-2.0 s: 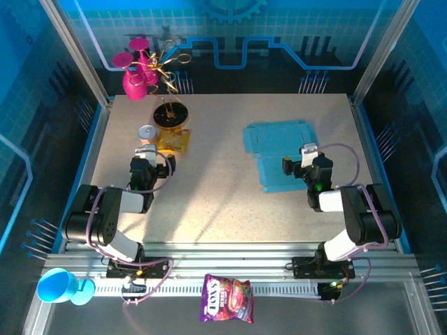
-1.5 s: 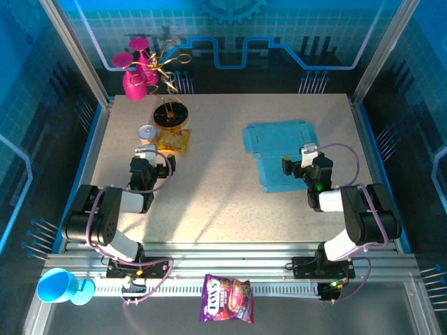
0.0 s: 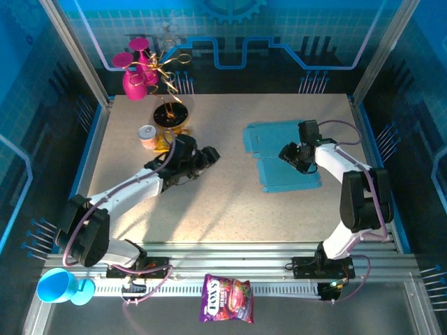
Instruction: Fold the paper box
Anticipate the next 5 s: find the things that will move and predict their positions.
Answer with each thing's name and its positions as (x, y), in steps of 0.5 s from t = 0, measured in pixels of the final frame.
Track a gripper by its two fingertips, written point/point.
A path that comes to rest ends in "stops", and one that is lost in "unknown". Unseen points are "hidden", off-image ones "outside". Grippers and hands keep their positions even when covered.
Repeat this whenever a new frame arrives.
blue paper box: (283, 155) (256, 169) (246, 174) (246, 174) (246, 174) (246, 174) (246, 174) (245, 170) stops
robot's left gripper: (204, 166)/(216, 156) (223, 176)/(233, 165) (225, 167)/(231, 160) (215, 175)/(220, 172) (218, 169)/(223, 165) (216, 158)/(222, 154) (217, 159)/(223, 155) (217, 160)/(222, 156) (214, 155)/(220, 151) (212, 158)/(217, 154) (214, 161)/(219, 158)
robot's right gripper: (282, 158)/(292, 164) (241, 176)/(249, 184) (251, 147)/(261, 155) (273, 177)/(284, 185) (280, 154)/(289, 163) (279, 166)/(283, 178) (279, 166)/(280, 174) (280, 158)/(280, 159) (282, 153)/(283, 159) (278, 154)/(282, 165) (276, 154)/(279, 164)

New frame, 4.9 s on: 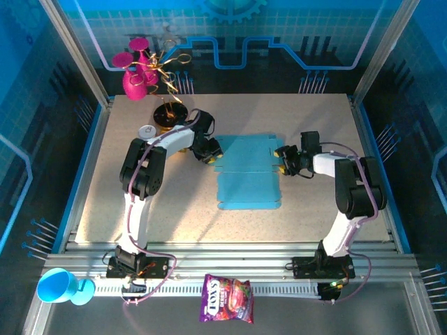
blue paper box: (247, 171) (249, 167) (250, 163) (250, 163) (251, 161) (258, 144) (288, 103) (269, 112) (252, 134) (245, 144) (243, 147)
robot's left gripper: (214, 161)/(219, 158) (214, 161)/(219, 158) (214, 161)/(219, 158) (214, 161)/(219, 158) (214, 161)/(219, 158) (221, 131)/(231, 122) (237, 98)/(246, 87) (216, 97)/(225, 83) (205, 132)/(216, 119) (205, 143)/(214, 131) (205, 142)/(209, 137)
robot's right gripper: (275, 155)/(279, 166) (277, 149)/(278, 157) (280, 147)/(281, 152) (278, 144)/(280, 149) (278, 144)/(278, 144) (283, 122)/(283, 123) (292, 83)/(293, 83) (256, 98)/(256, 98) (233, 138)/(233, 138) (226, 143)/(226, 143) (222, 148)/(223, 148)

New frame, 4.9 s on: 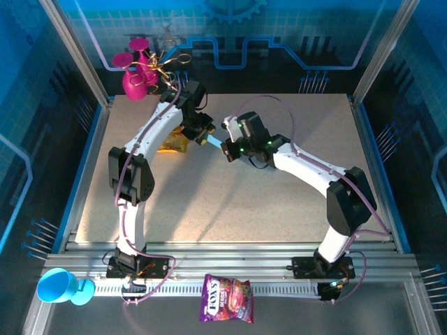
blue paper box: (243, 146) (245, 150) (249, 150) (251, 145) (252, 140) (253, 140) (253, 139) (252, 139) (251, 141) stops
robot's left gripper: (205, 141)/(211, 135) (205, 141)/(206, 141) (219, 133)/(220, 133) (226, 124)/(226, 124) (228, 122)/(228, 122) (228, 124)/(228, 124) (228, 125)/(228, 126) (228, 125)/(228, 125) (226, 127)/(226, 127) (216, 125)/(232, 128) (224, 95)/(229, 88)
robot's right gripper: (223, 147)/(223, 147) (217, 156)/(227, 150) (249, 118)/(261, 129) (259, 106)/(263, 123) (259, 99)/(262, 117) (258, 92)/(260, 106) (258, 98)/(258, 106) (256, 98)/(256, 108) (256, 108)/(256, 112) (261, 115)/(261, 115) (263, 112)/(263, 113)

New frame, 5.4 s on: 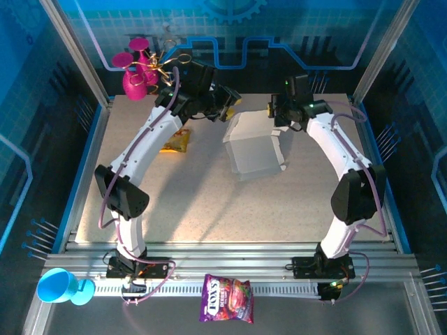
blue paper box: (254, 142) (251, 117) (258, 122) (256, 123) (254, 121) (253, 119) (251, 117) (268, 125) (273, 146) (270, 150) (267, 150)
robot's left gripper: (233, 111)/(239, 102) (236, 87)/(239, 77) (245, 113)/(250, 101) (245, 104)/(248, 93) (251, 109)/(255, 98) (253, 113)/(258, 103) (246, 107)/(248, 102) (217, 96)/(222, 81) (205, 98)/(209, 86) (217, 169)/(225, 164) (227, 162)/(238, 157)
robot's right gripper: (269, 110)/(269, 110) (277, 91)/(277, 91) (281, 95)/(281, 95) (281, 98)/(281, 99) (280, 98)/(280, 99) (279, 98)/(279, 99) (272, 101)/(272, 102) (284, 101)/(285, 102) (278, 109)/(278, 109) (257, 113)/(257, 114) (254, 117)/(254, 117)

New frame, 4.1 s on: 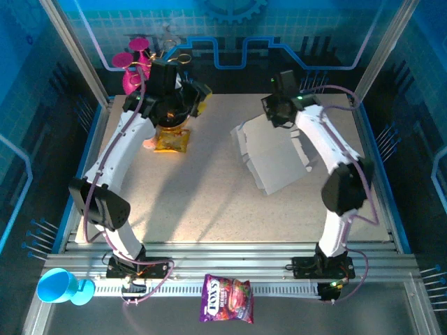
robot's left gripper: (205, 105)/(210, 96) (222, 173)/(230, 168) (227, 161)/(239, 156) (229, 164)/(240, 155) (236, 167)/(246, 158) (243, 160)/(250, 152) (247, 159)/(253, 152) (241, 158)/(252, 149) (216, 142)/(228, 133) (225, 154)/(235, 152) (224, 150)/(229, 150)
robot's right gripper: (268, 112)/(268, 112) (256, 113)/(256, 113) (253, 116)/(253, 117) (254, 117)/(254, 117) (255, 116)/(255, 117) (255, 116)/(255, 116) (255, 119)/(255, 119) (257, 119)/(257, 119) (258, 122)/(258, 123) stops

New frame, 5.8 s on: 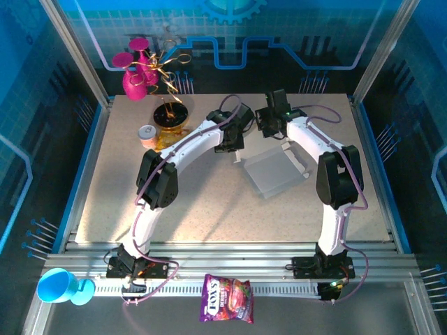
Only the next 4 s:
blue paper box: (270, 156) (263, 146) (257, 137) (256, 138) (256, 139) (258, 139) (258, 137) stops
robot's left gripper: (228, 148)/(229, 148) (218, 145)/(233, 143) (198, 140)/(201, 138) (213, 144)/(216, 143) (220, 144)/(224, 144) (224, 152)/(230, 153) (228, 148)/(233, 149) (231, 149)/(236, 150) (231, 145)/(237, 146)
robot's right gripper: (258, 123)/(258, 123) (259, 126)/(259, 126) (252, 112)/(252, 112) (248, 119)/(248, 120) (246, 119)/(246, 119) (245, 118)/(245, 118) (245, 116)/(245, 117) stops

